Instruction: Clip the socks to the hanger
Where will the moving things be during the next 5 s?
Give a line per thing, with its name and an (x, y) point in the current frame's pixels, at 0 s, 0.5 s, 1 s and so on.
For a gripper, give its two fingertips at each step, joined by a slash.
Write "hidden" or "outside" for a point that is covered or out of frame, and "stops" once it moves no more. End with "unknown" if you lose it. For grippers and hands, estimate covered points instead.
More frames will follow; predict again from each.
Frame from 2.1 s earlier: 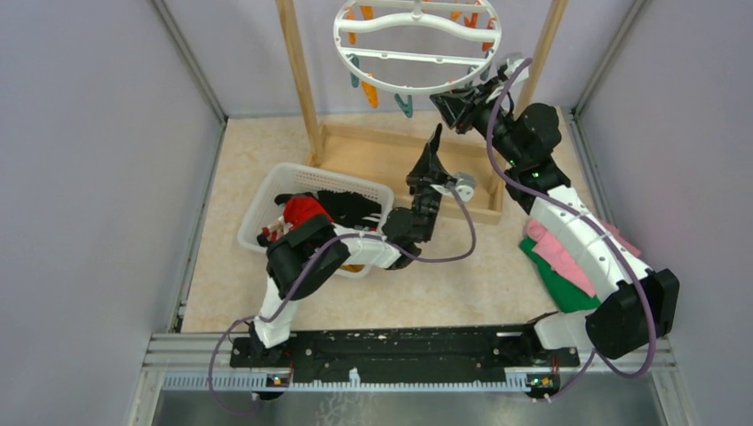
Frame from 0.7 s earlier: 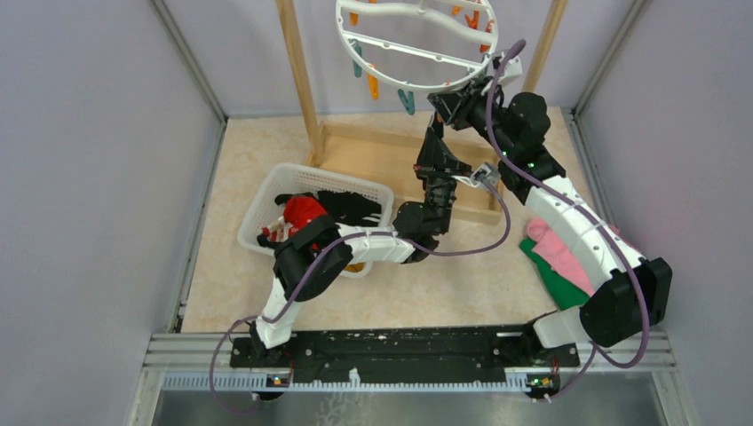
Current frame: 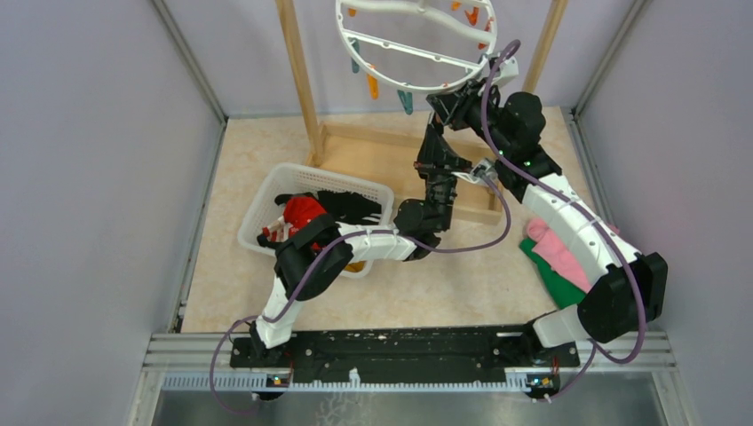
black sock with white stripes: (432, 153) (431, 153) (429, 152) (430, 161) (421, 177) (420, 194) (425, 218) (425, 226) (425, 238) (428, 244) (432, 250)
round white clip hanger: (416, 39) (423, 37) (425, 34) (425, 34) (425, 35) (427, 37) (427, 39) (426, 43) (428, 44) stops
robot's left gripper: (433, 125)/(433, 125) (428, 124)/(428, 124) (429, 125)/(429, 125) (432, 133)/(432, 133) (430, 160)/(430, 160) (427, 184)/(427, 184) (426, 192)/(426, 192) (425, 200)/(425, 200) (426, 213)/(426, 213) (440, 232)/(440, 232) (441, 231)/(441, 231)
robot's right gripper: (430, 96)/(436, 95) (430, 94)/(436, 93) (430, 92)/(436, 92) (430, 92)/(436, 92) (431, 92)/(437, 91) (433, 94)/(439, 93) (432, 96)/(442, 93) (432, 105)/(461, 94) (443, 160)/(467, 126) (443, 245)/(443, 203) (444, 231)/(444, 227)

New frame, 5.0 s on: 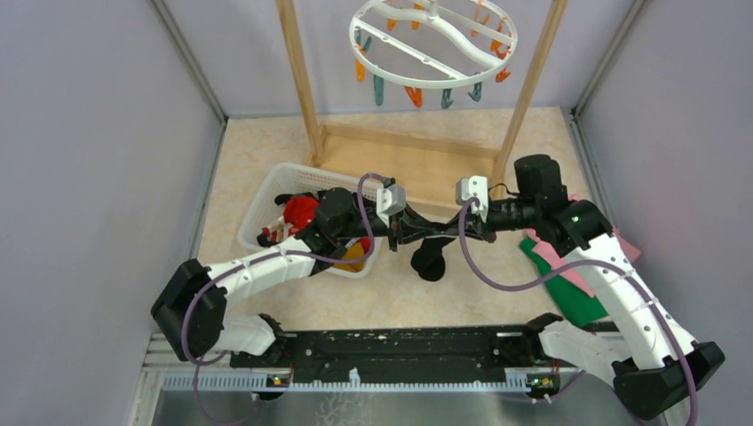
black sock with white stripes: (432, 251) (420, 256) (415, 255) (413, 252) (410, 250) (409, 249) (406, 243) (399, 229) (395, 219) stops
robot's left gripper: (441, 231)/(441, 231) (415, 228)/(420, 267) (409, 219)/(415, 255) (419, 224)/(426, 249) (422, 220)/(428, 241) (424, 220)/(428, 236) (423, 224)/(423, 224) (404, 191)/(404, 191) (403, 191)/(403, 191) (408, 189)/(408, 189) (407, 184)/(407, 184)
robot's right gripper: (444, 230)/(444, 227) (438, 229)/(438, 227) (432, 227)/(431, 226) (431, 223)/(431, 222) (431, 220)/(431, 219) (431, 220)/(431, 219) (438, 226)/(435, 199) (450, 177)/(467, 149) (450, 168)/(468, 143) (444, 143)/(463, 125) (441, 145)/(455, 121)

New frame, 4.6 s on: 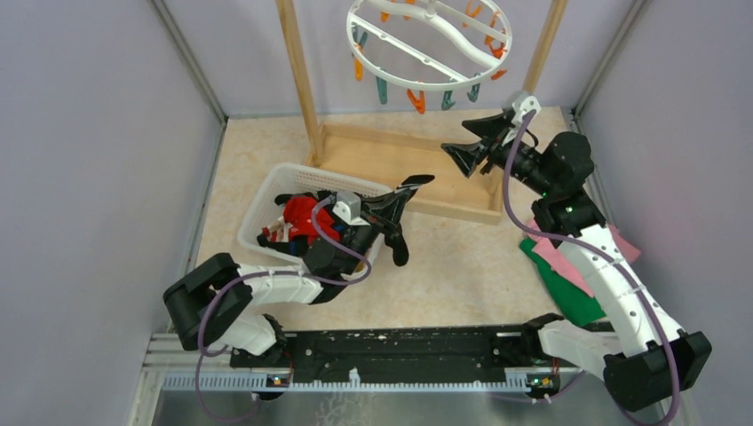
robot's right gripper: (442, 143)/(461, 123) (437, 150)/(448, 125) (436, 135)/(449, 108) (434, 123)/(452, 95) (429, 116)/(447, 88) (426, 114)/(443, 87) (429, 111)/(447, 83) (429, 108)/(450, 79) (433, 112)/(456, 82) (434, 114)/(457, 84) (431, 115)/(452, 88)

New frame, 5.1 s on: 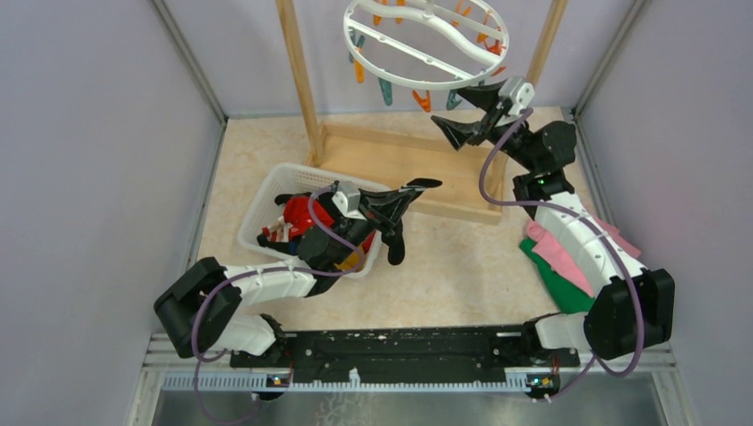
black sock with white stripes: (400, 218) (400, 218) (400, 218) (400, 219) (401, 220) (400, 220) (400, 220) (398, 219) (394, 215) (397, 192) (395, 176)
robot's left gripper: (415, 190)/(415, 190) (414, 189)/(414, 189) (413, 189)/(413, 189) (414, 190)/(414, 190) (415, 191)/(415, 191) (415, 191)/(415, 191) (415, 191)/(415, 191) (409, 189)/(409, 189) (400, 184)/(400, 184) (411, 148)/(411, 148) (412, 139)/(412, 139)
robot's right gripper: (431, 115)/(451, 88) (429, 111)/(445, 88) (429, 111)/(445, 87) (427, 111)/(443, 88) (432, 106)/(446, 87) (437, 99)/(443, 91) (435, 101)/(444, 89) (442, 152)/(456, 125) (463, 152)/(480, 125) (465, 112)/(491, 88) (461, 100)/(487, 83)

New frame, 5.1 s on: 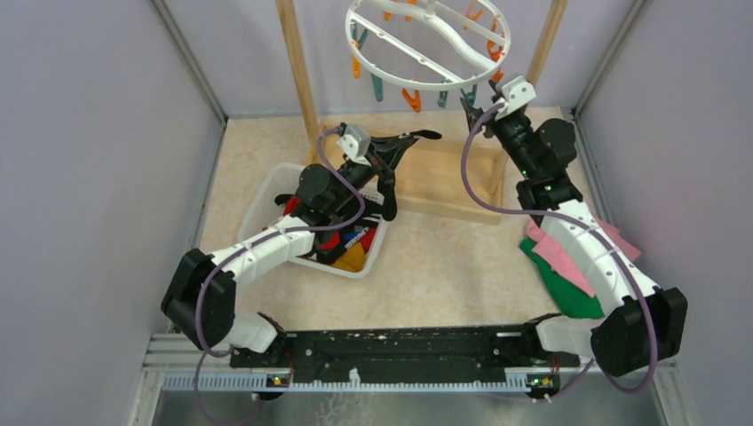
black sock with white stripes: (394, 173) (394, 171) (395, 171) (396, 173) (401, 178) (407, 183) (416, 176) (422, 173) (425, 172) (428, 171) (430, 170)
robot's left gripper: (412, 136)/(412, 136) (411, 134)/(411, 134) (412, 134)/(412, 134) (412, 135)/(412, 135) (419, 140)/(419, 140) (423, 151)/(423, 151) (437, 152)/(437, 152) (437, 149)/(437, 149) (439, 145)/(439, 145) (442, 144)/(442, 144) (446, 142)/(446, 142)
robot's right gripper: (461, 97)/(487, 81) (454, 91)/(480, 75) (456, 77)/(481, 63) (464, 70)/(475, 65) (449, 79)/(457, 74) (443, 90)/(449, 89) (442, 93)/(448, 92) stops

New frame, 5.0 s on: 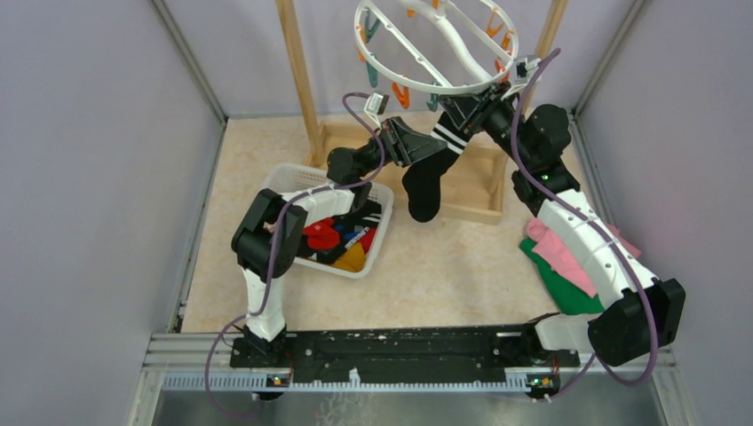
black sock with white stripes: (431, 169) (433, 169) (435, 169) (435, 169) (435, 168) (437, 167) (439, 165) (443, 160) stops
robot's left gripper: (446, 142)/(446, 142) (447, 138)/(447, 138) (451, 136)/(451, 136) (451, 136)/(451, 136) (451, 136)/(451, 136) (451, 136)/(451, 136) (454, 137)/(452, 137) (459, 132)/(458, 133) stops
robot's right gripper: (440, 97)/(445, 96) (439, 97)/(444, 96) (439, 97)/(444, 96) (439, 98)/(444, 97) (436, 102)/(446, 100) (439, 105)/(455, 101) (451, 115)/(469, 105) (454, 117)/(470, 106) (455, 105)/(469, 95) (454, 105)/(468, 94) (457, 100)/(462, 97)

